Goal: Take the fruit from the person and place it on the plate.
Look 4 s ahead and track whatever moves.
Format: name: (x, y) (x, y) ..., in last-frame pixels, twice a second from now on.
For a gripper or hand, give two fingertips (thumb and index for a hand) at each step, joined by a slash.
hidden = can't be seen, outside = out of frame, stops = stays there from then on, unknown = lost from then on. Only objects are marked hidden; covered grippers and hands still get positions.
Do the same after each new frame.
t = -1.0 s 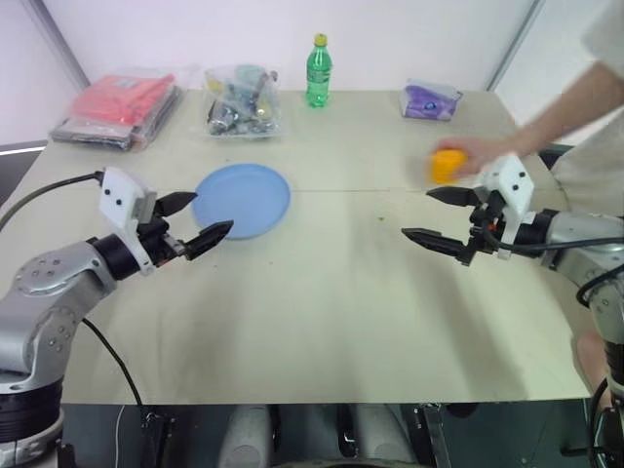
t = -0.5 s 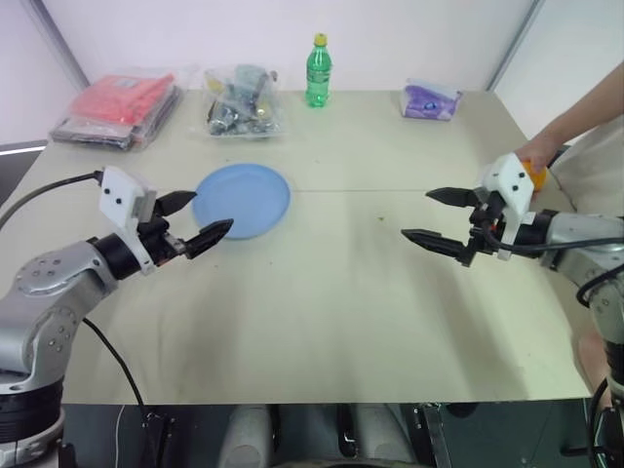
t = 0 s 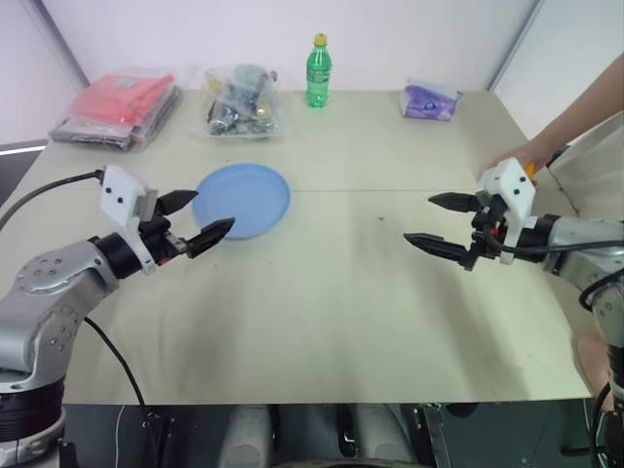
orange-yellow fruit: (518, 174) (429, 143) (340, 112) (328, 104) (331, 112) (332, 111) (319, 134) (303, 161) (261, 199)
left gripper: (199, 192)/(235, 218) (204, 188)/(241, 214) (209, 184)/(247, 210) (215, 177)/(253, 205) (219, 177)/(256, 205) (220, 176)/(257, 204) (209, 185)/(247, 211) (195, 195)/(235, 219) (167, 201)/(213, 223)
right gripper: (404, 235)/(428, 199) (390, 209)/(420, 179) (376, 183)/(411, 160) (334, 135)/(373, 143) (319, 123)/(355, 131) (306, 112)/(343, 118) (298, 138)/(330, 136) (290, 169)/(315, 159) (251, 208)/(270, 190)
hand on the left: (527, 175)/(484, 173) (436, 140)/(395, 145) (345, 105)/(306, 118) (335, 98)/(290, 112) (342, 107)/(295, 124) (343, 105)/(296, 123) (397, 131)/(365, 137) (463, 161)/(453, 154) (471, 170)/(461, 162)

